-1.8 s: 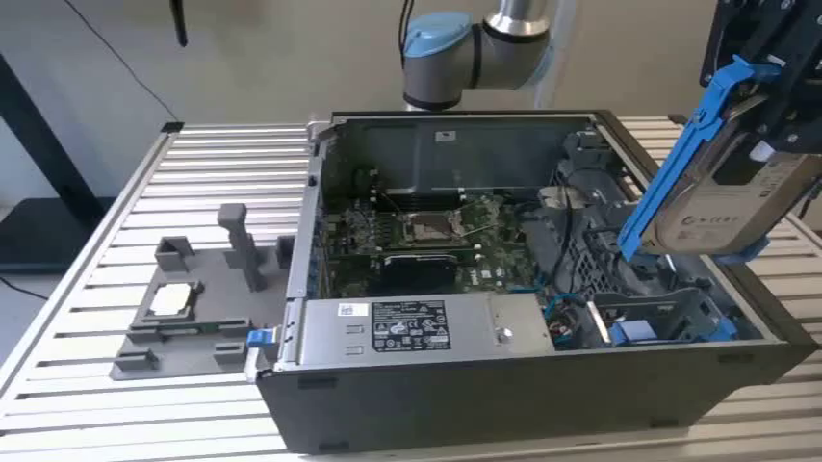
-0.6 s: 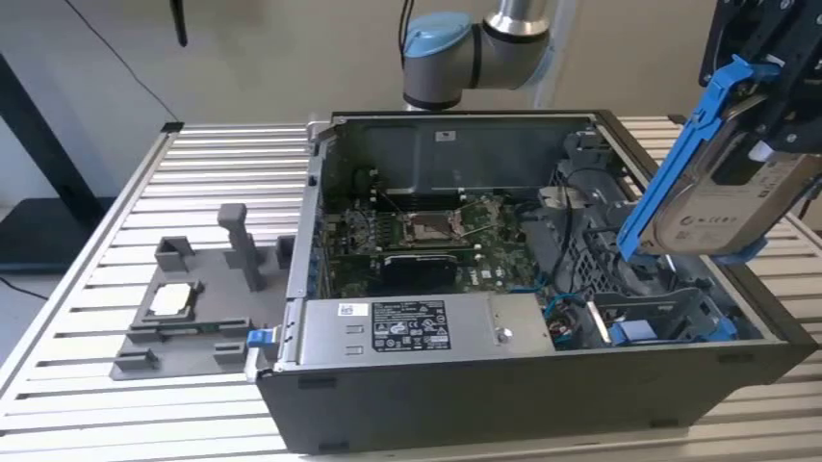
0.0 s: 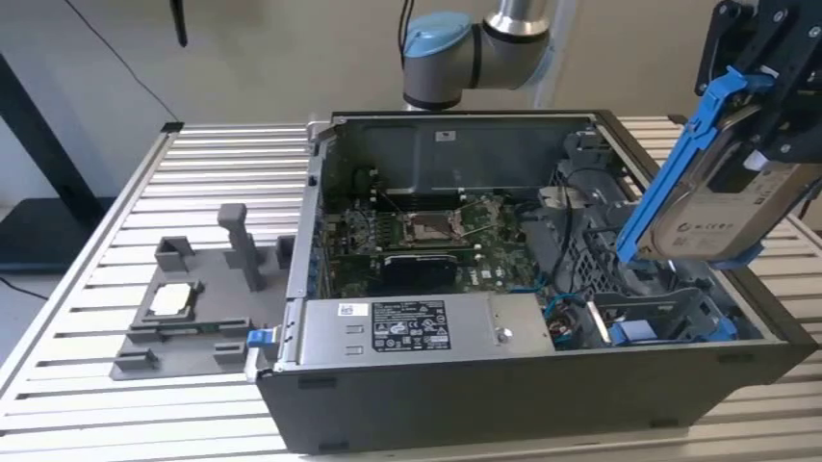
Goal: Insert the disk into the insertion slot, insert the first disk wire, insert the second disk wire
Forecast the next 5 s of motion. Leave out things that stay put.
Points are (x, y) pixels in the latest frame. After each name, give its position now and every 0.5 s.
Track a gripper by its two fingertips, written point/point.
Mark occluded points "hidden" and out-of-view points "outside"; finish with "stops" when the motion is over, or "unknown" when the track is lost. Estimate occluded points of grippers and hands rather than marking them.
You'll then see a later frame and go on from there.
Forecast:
hard disk in blue caddy: (733, 181) (731, 187) (727, 196) (722, 205) (718, 213) (713, 221) (710, 228) (707, 235) (704, 239) (701, 244) (697, 248)
gripper: (704, 167)/(724, 186) (702, 174)/(722, 194) (700, 182)/(720, 202) (697, 189)/(716, 209) (693, 196)/(712, 216) (690, 203)/(708, 223) (686, 209)/(705, 229) (683, 215)/(701, 235) (680, 220)/(698, 240) (677, 225)/(695, 245) (675, 228)/(693, 249)

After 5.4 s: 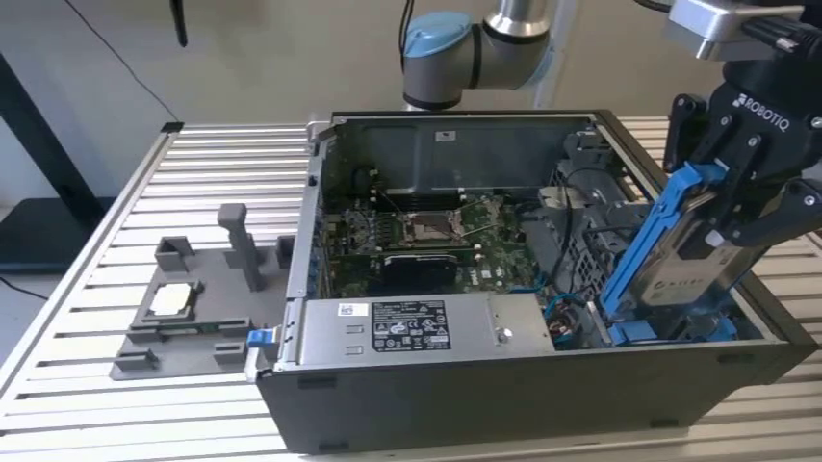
hard disk in blue caddy: (695, 252) (692, 255) (690, 259) (687, 263) (685, 266) (682, 271) (680, 275) (677, 280) (675, 285) stops
gripper: (673, 231)/(691, 252) (671, 235)/(688, 255) (669, 236)/(686, 256) (665, 239)/(682, 259) (661, 243)/(676, 264) (656, 251)/(671, 271) (653, 254)/(669, 274) (653, 253)/(669, 275) (650, 247)/(674, 280) (650, 247)/(674, 280) (654, 254)/(668, 274)

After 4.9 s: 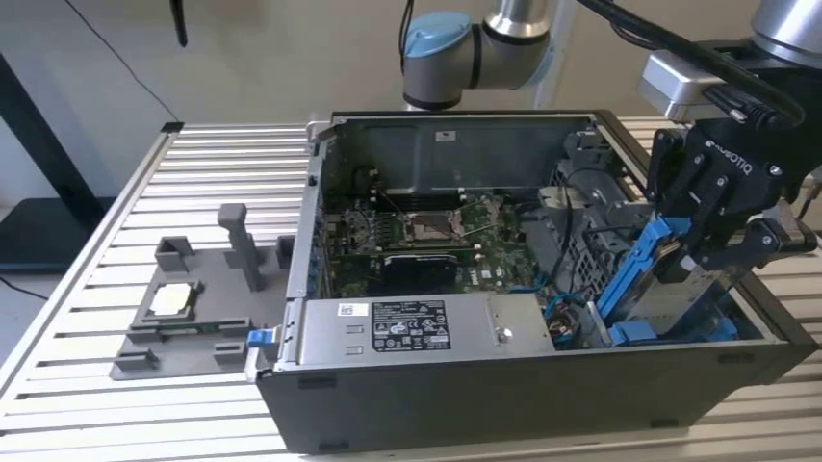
hard disk in blue caddy: (672, 287) (672, 287) (672, 287) (673, 287) (672, 287) (671, 286) (669, 284) (669, 284) (662, 294) (651, 311) (639, 329)

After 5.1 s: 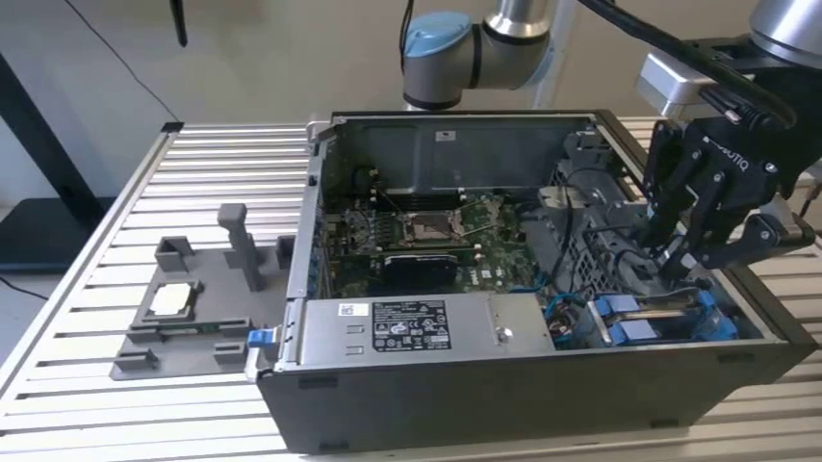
gripper: (649, 242)/(670, 271) (655, 232)/(676, 261) (650, 223)/(671, 251) (645, 215)/(664, 242) (644, 215)/(663, 242) (640, 213)/(659, 240) (636, 213)/(654, 240) (634, 214)/(652, 241) stops

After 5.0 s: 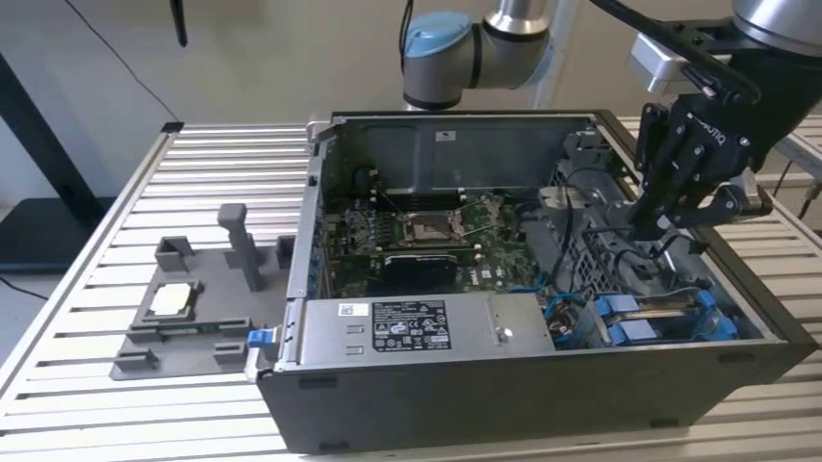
gripper: (636, 217)/(648, 237) (637, 220)/(646, 234) (639, 223)/(644, 231) (639, 223)/(644, 231) (639, 223)/(644, 231) (639, 223)/(644, 231) (640, 225)/(644, 232) (642, 231)/(647, 238) (648, 236)/(654, 243) (658, 239)/(664, 246) (664, 244)/(669, 251)

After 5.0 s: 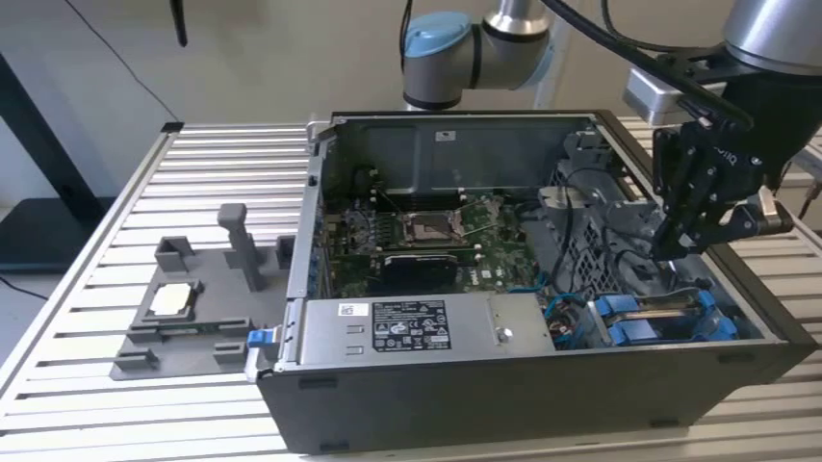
gripper: (664, 244)/(669, 251) (667, 249)/(673, 256) (669, 253)/(675, 261) (669, 257)/(675, 265) (670, 261)/(676, 268) (672, 263)/(678, 271) (672, 266)/(678, 273) (673, 267)/(679, 274) (674, 268)/(680, 276) stops

